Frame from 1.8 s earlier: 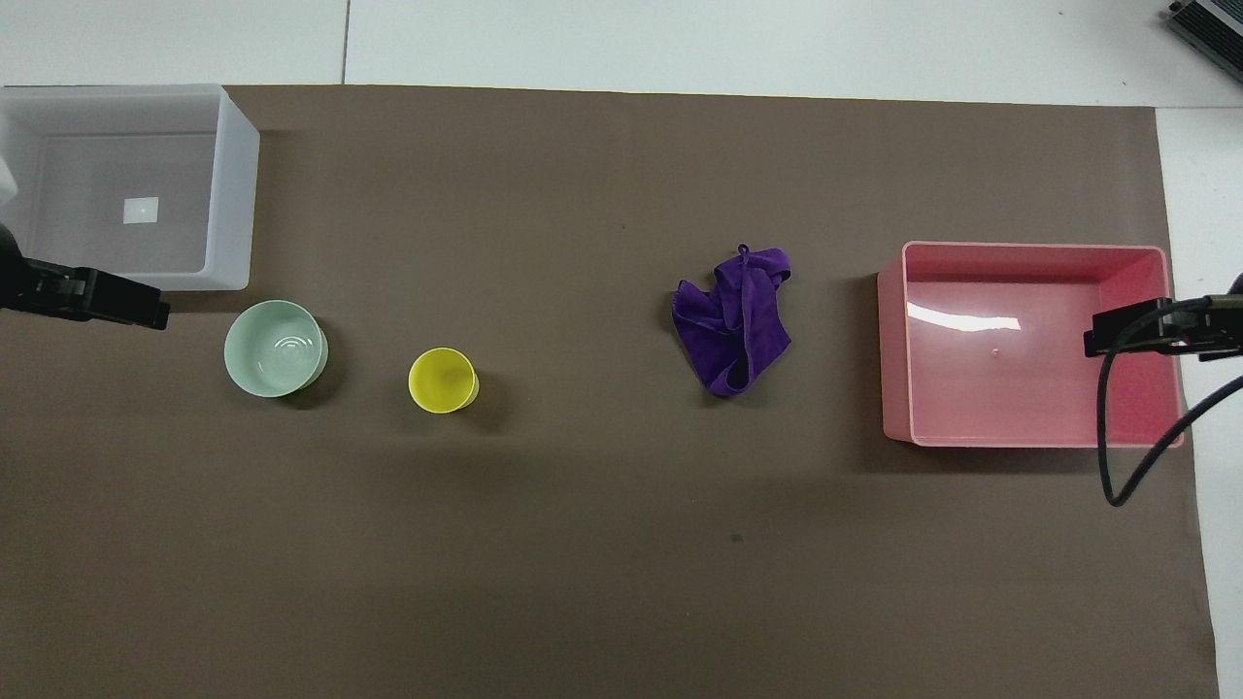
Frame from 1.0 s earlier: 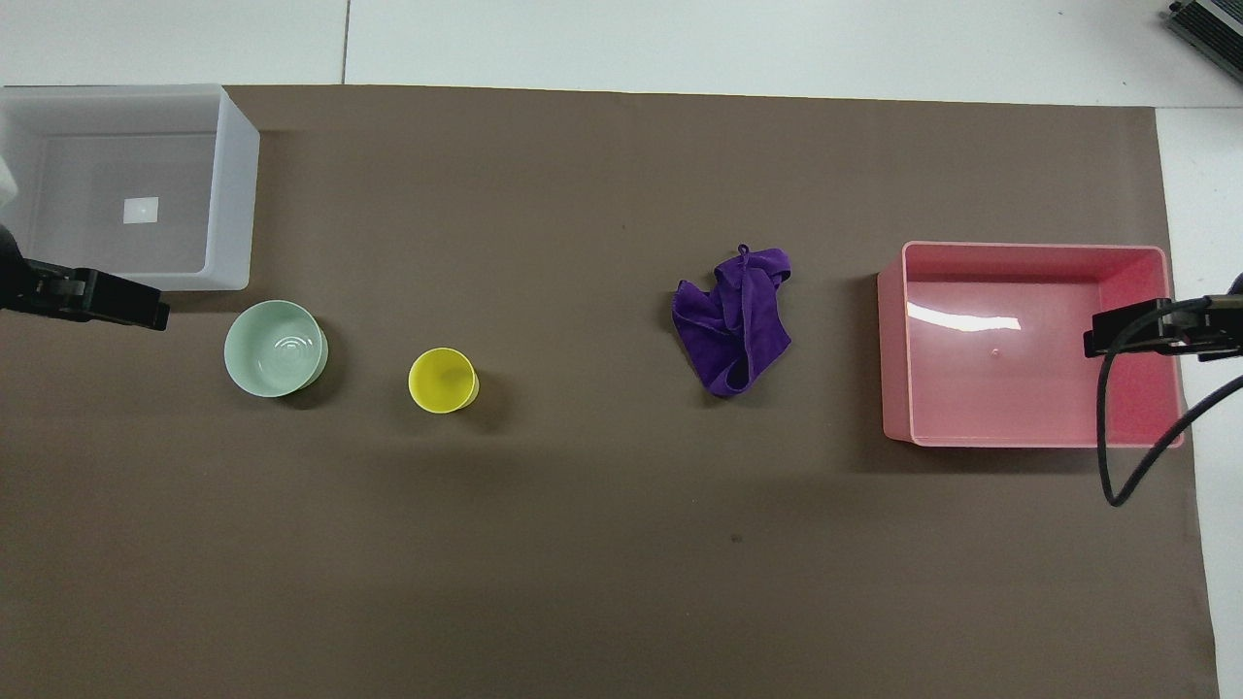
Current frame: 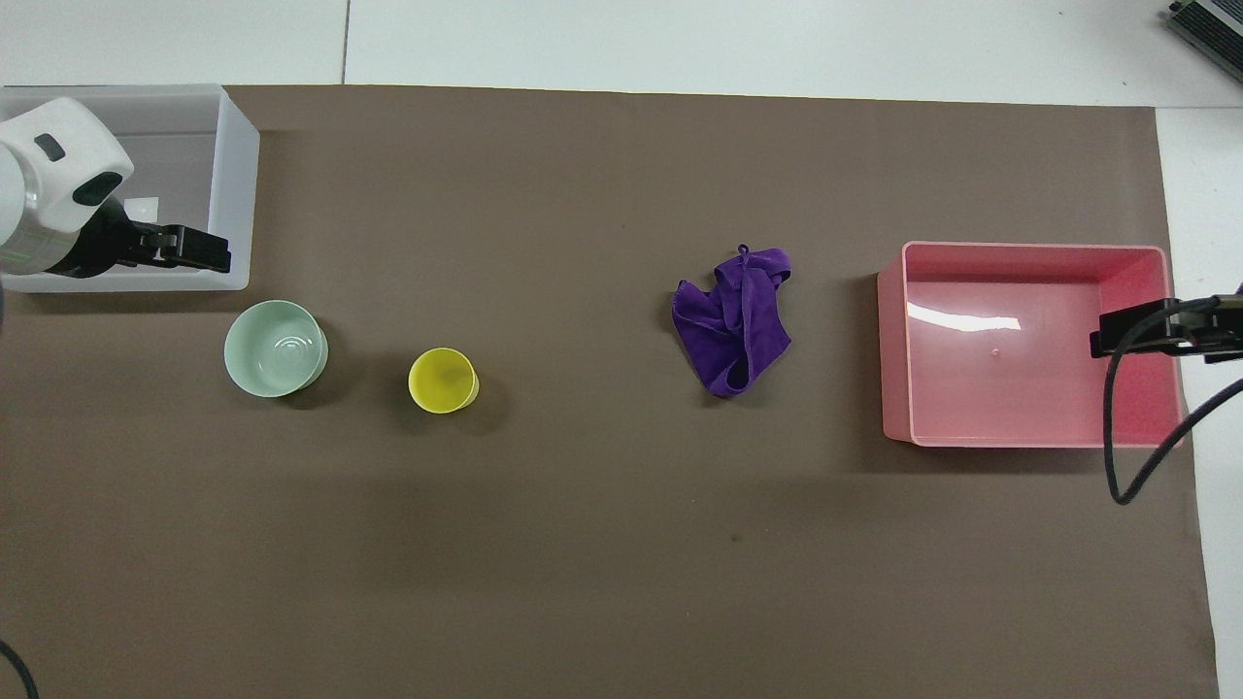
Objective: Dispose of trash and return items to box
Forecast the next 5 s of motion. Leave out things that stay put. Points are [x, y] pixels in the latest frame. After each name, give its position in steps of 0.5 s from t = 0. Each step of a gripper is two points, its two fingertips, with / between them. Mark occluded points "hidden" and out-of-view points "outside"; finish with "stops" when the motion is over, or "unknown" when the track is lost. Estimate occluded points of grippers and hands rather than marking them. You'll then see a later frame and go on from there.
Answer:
pale green bowl: [276, 349] [276, 349] [276, 349] [270, 336] [259, 319] [211, 266] [133, 162] [116, 144] [111, 157] [128, 190] [130, 188]
purple cloth: [732, 320] [732, 320] [732, 320] [732, 320] [732, 320] [732, 320] [732, 320] [732, 316] [734, 315] [820, 284] [891, 268]
robot's left gripper: [226, 259]/[141, 255] [260, 287]/[187, 286] [271, 322]/[210, 323] [253, 333]/[234, 334] [224, 317]/[221, 318] [158, 240]/[156, 240] [96, 169]/[93, 169] [80, 155]/[78, 155] [77, 171]/[74, 172] [95, 199]/[93, 199] [107, 184]/[59, 190]
robot's right gripper: [1209, 350]/[1101, 345] [1147, 329]/[1045, 328] [990, 308]/[901, 307] [885, 291]/[807, 289] [806, 285]/[736, 282] [764, 295]/[698, 296] [764, 308]/[701, 309] [737, 311]/[725, 312] [751, 295]/[747, 295] [825, 274]/[819, 274] [965, 250]/[959, 249]

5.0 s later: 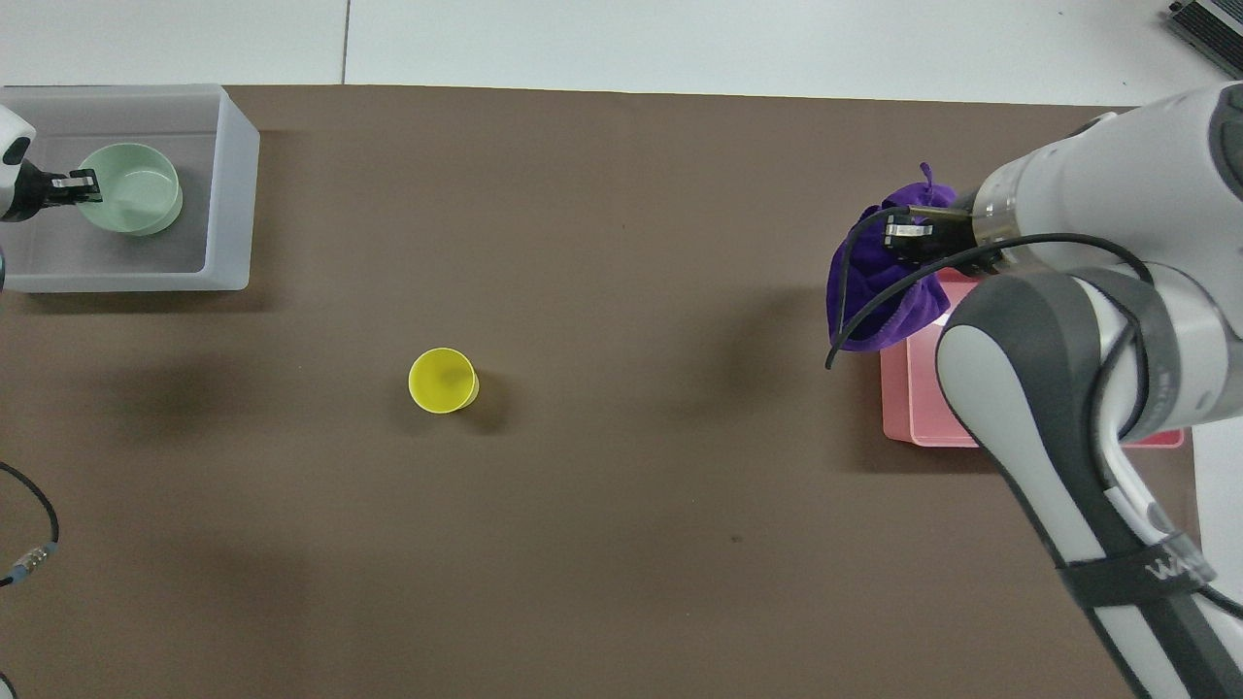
yellow cup: [443, 381] [443, 381] [443, 381] [443, 381] [443, 381] [443, 381] [443, 381] [410, 338] [383, 305] [136, 164] [68, 157]
purple cloth: [893, 268] [1052, 297] [1023, 333] [1000, 347] stops
robot's left gripper: [107, 182]/[57, 189] [108, 166]/[23, 170] [266, 239]/[185, 230] [378, 297]/[305, 283] [412, 337]/[342, 326] [444, 364]/[376, 354] [436, 373]/[412, 369] [396, 334]/[394, 334] [257, 225]/[255, 226] [95, 163]/[93, 163] [39, 157]/[36, 157]
robot's right gripper: [970, 250]/[964, 249] [1073, 290]/[1068, 289] [1032, 326]/[1027, 325] [1014, 339]/[1008, 338] [1038, 327]/[982, 320] [1074, 297]/[996, 293] [1134, 294]/[1044, 288] [1199, 317]/[1096, 309] [1185, 329]/[1082, 322] [1211, 336]/[1103, 328] [1198, 336]/[1089, 332]

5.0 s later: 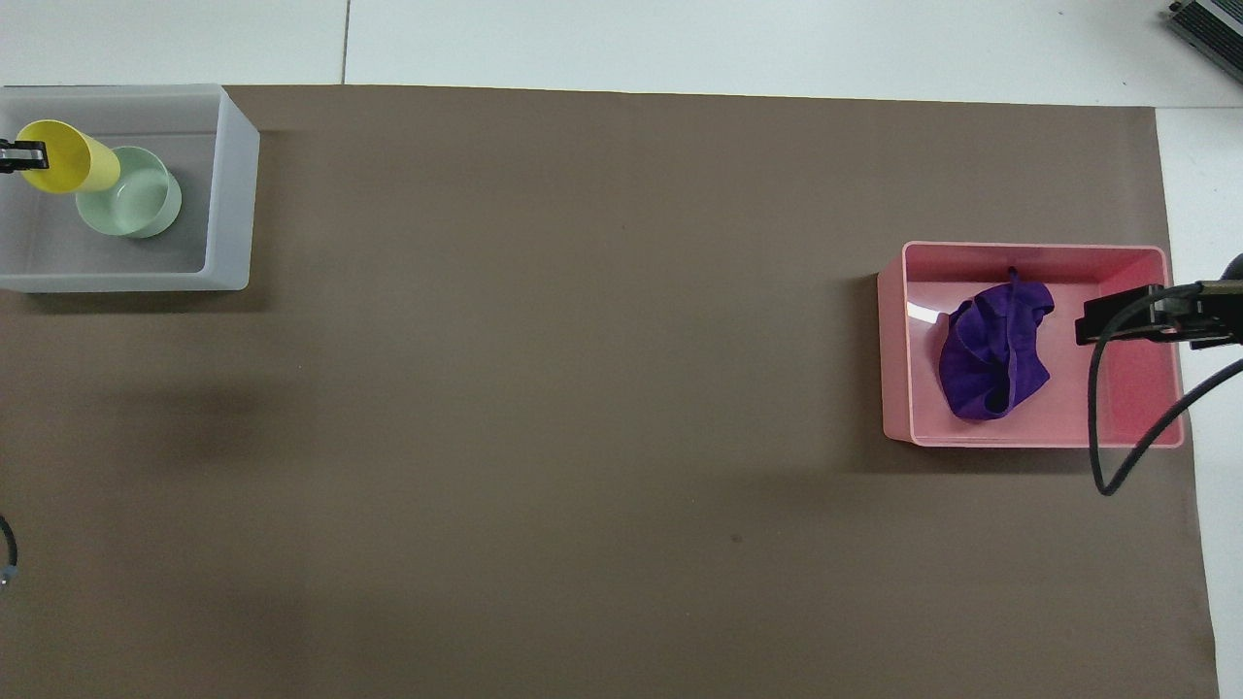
yellow cup: [66, 157] [88, 174] [103, 189] stops
robot's left gripper: [40, 158]/[38, 158] [71, 179]/[69, 179] [97, 188]/[55, 186] [107, 170]/[33, 162] [189, 213]/[105, 198] [276, 254]/[189, 243] [245, 235]/[146, 221] [206, 297]/[101, 285] [182, 297]/[77, 289] [171, 297]/[66, 290] [168, 296]/[62, 291]

